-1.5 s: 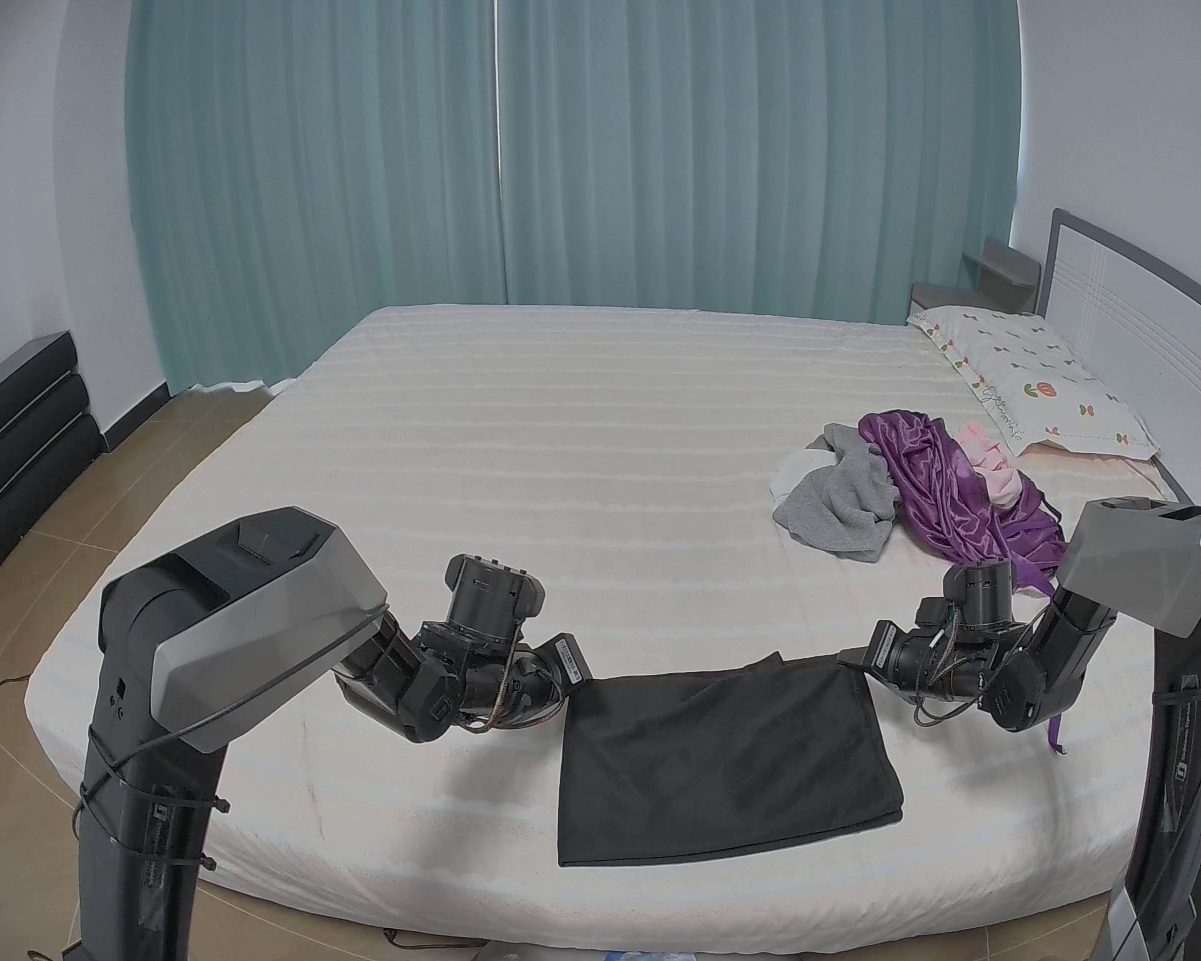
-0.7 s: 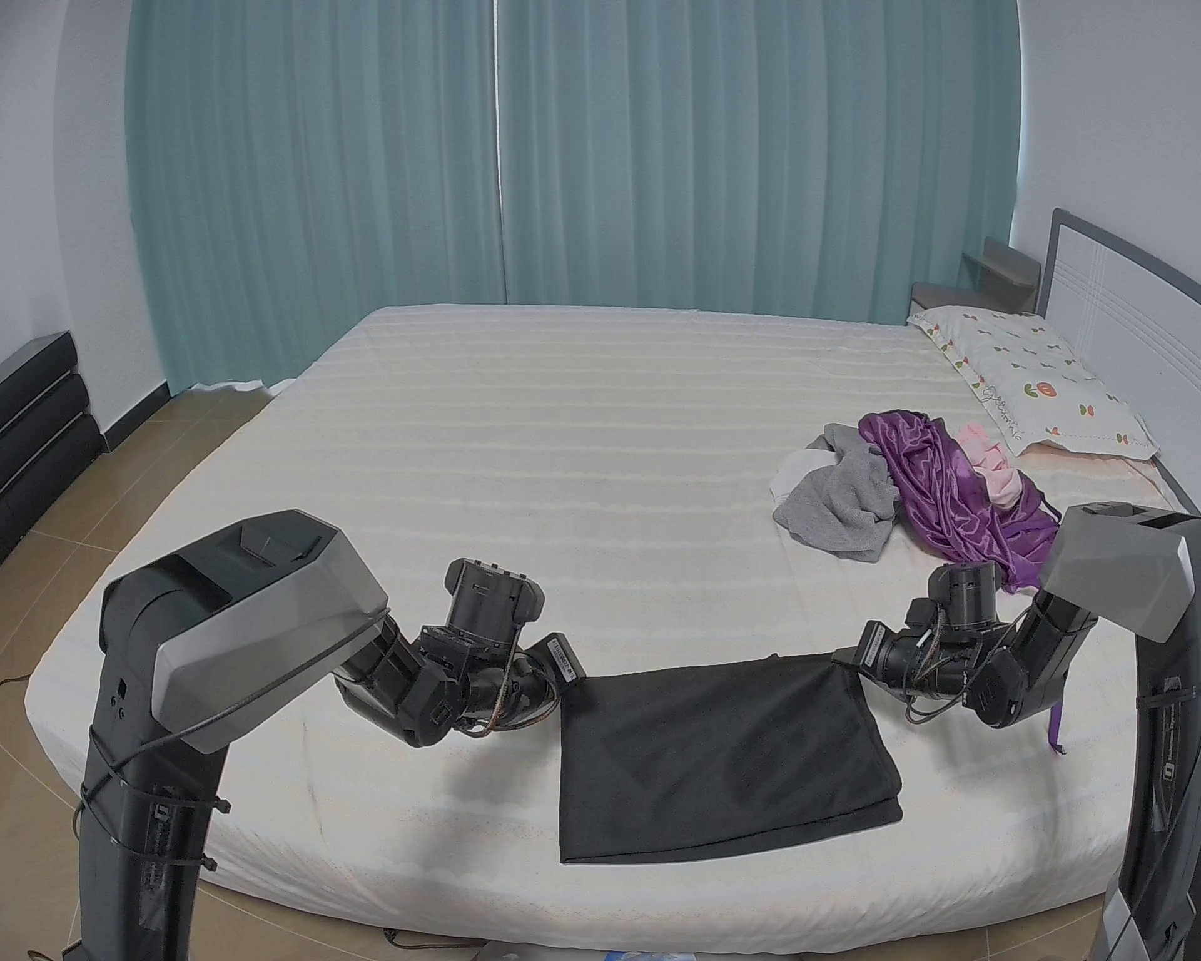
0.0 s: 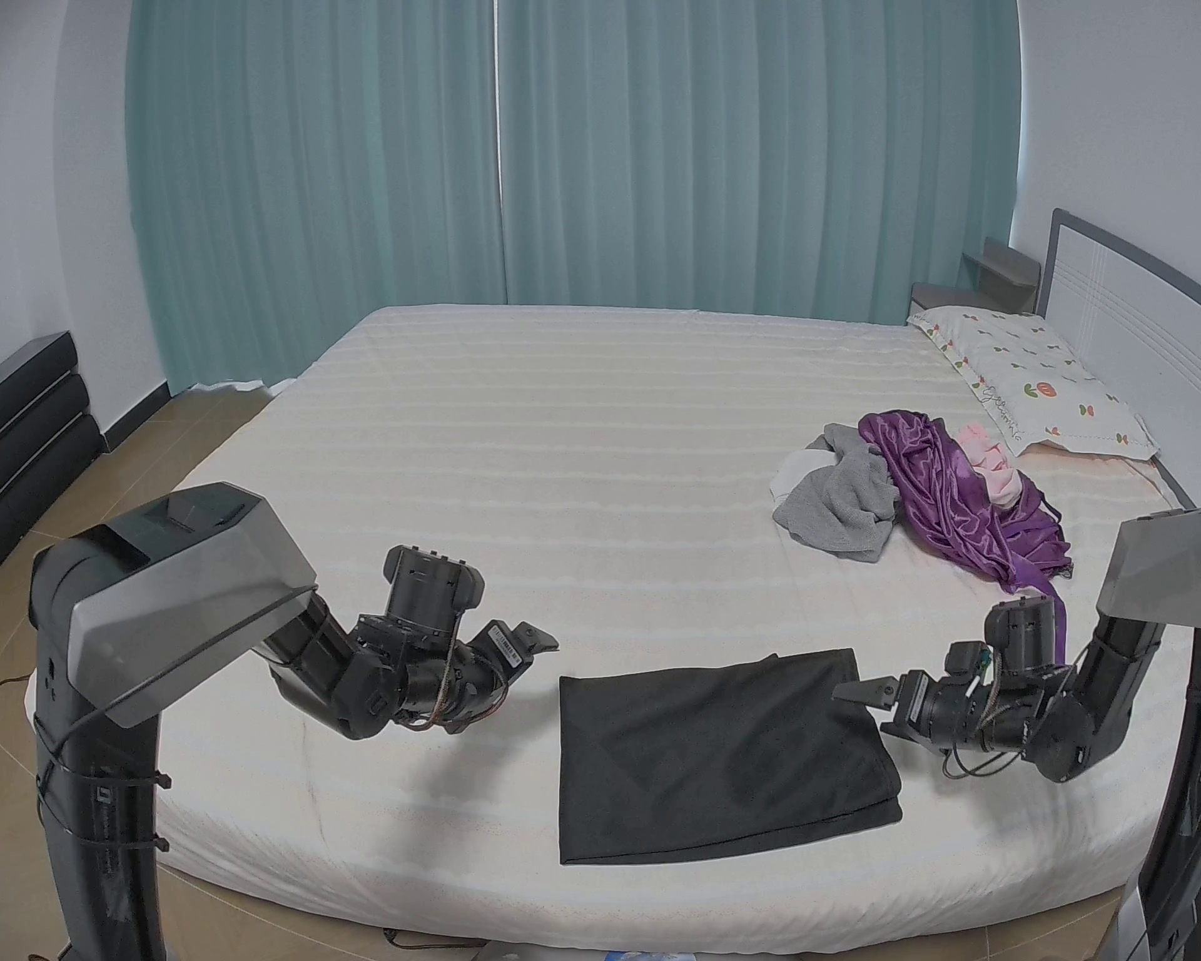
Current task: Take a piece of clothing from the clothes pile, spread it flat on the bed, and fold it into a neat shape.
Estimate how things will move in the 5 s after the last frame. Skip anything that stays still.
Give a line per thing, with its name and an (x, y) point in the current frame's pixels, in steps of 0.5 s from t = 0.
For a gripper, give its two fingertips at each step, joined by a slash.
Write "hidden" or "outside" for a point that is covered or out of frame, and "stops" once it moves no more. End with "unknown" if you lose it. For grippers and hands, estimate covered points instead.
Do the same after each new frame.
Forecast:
black shorts: (719, 756) (719, 756) (719, 756) (718, 754) (717, 744) (715, 734) (668, 744) (653, 749) stops
robot's left gripper: (491, 700)/(552, 642) (457, 725)/(508, 654) (462, 728)/(515, 657) (486, 734)/(545, 668) (486, 737)/(545, 671) (492, 723)/(550, 656) (481, 731)/(546, 675) (473, 744)/(542, 695) (484, 752)/(556, 718) (516, 738)/(521, 736) (517, 732)/(522, 729)
robot's right gripper: (837, 691)/(883, 724) (864, 766)/(892, 776) (890, 791)/(897, 793) (883, 748)/(923, 776) (885, 745)/(924, 776) (886, 735)/(924, 767) (887, 734)/(923, 767) (884, 738)/(921, 771) (884, 736)/(920, 769) (882, 745)/(918, 777) (884, 753)/(920, 786)

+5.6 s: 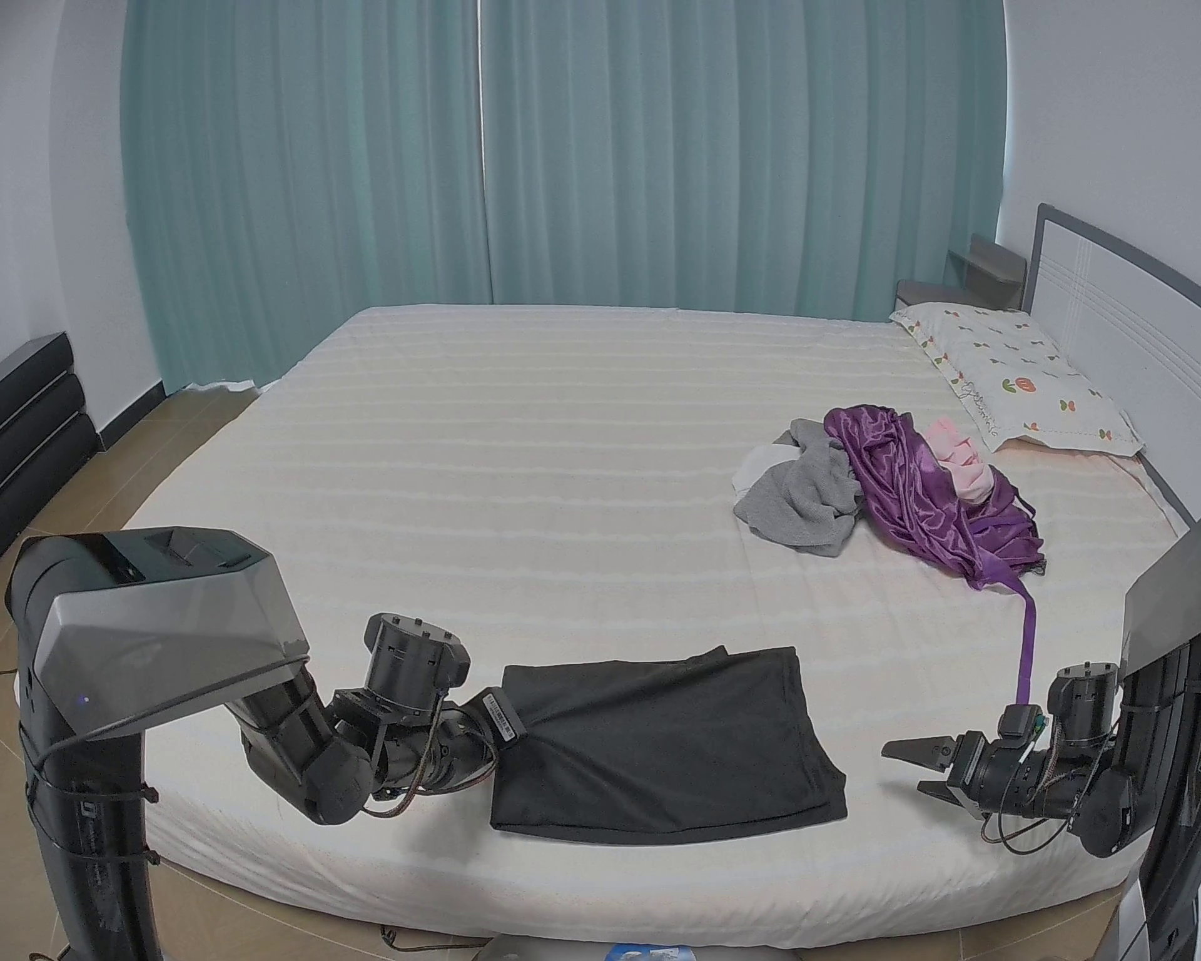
black shorts: (664, 747) (652, 746) (643, 744) stops
robot's left gripper: (512, 729)/(517, 726) (495, 717)/(500, 714) (483, 712)/(487, 708) (483, 710)/(488, 706) (483, 718)/(489, 712) (454, 743)/(512, 684) (398, 660)/(434, 579) (257, 531)/(288, 435) (97, 518)/(129, 438) outside outside
robot's right gripper: (885, 750)/(921, 785) (886, 746)/(920, 783) (884, 745)/(919, 782) (880, 743)/(915, 780) (865, 739)/(900, 778) (865, 740)/(898, 782) (908, 656)/(937, 712) (1029, 552)/(1053, 605) (1105, 653)/(1138, 654) (1155, 768)/outside (1175, 759)/outside

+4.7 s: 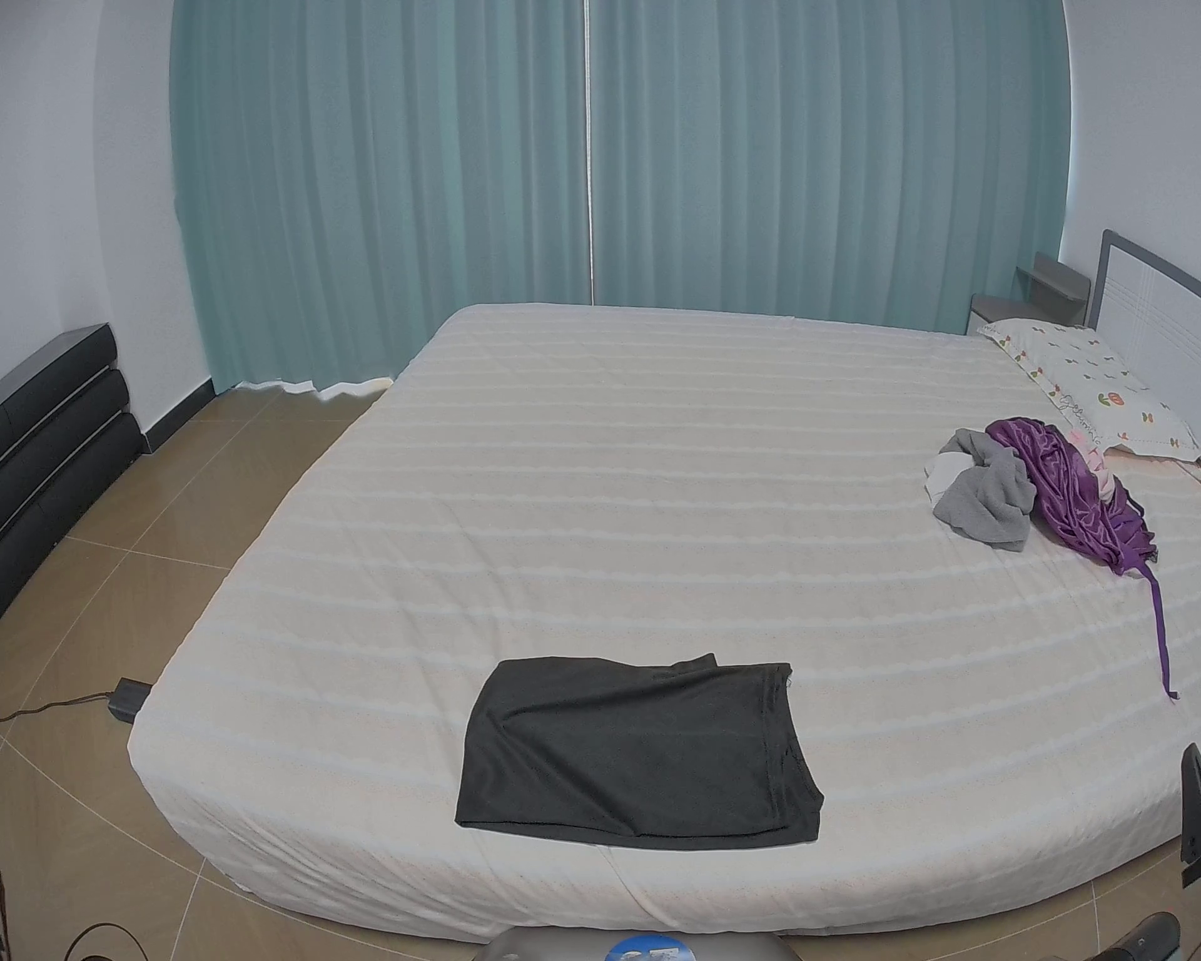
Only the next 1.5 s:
robot's left gripper: outside outside/(46, 767) (29, 783)/(109, 819) (52, 798)/(134, 839)
robot's right gripper: (1188, 744)/outside (1165, 770)/outside (1148, 787)/outside (1147, 788)/outside

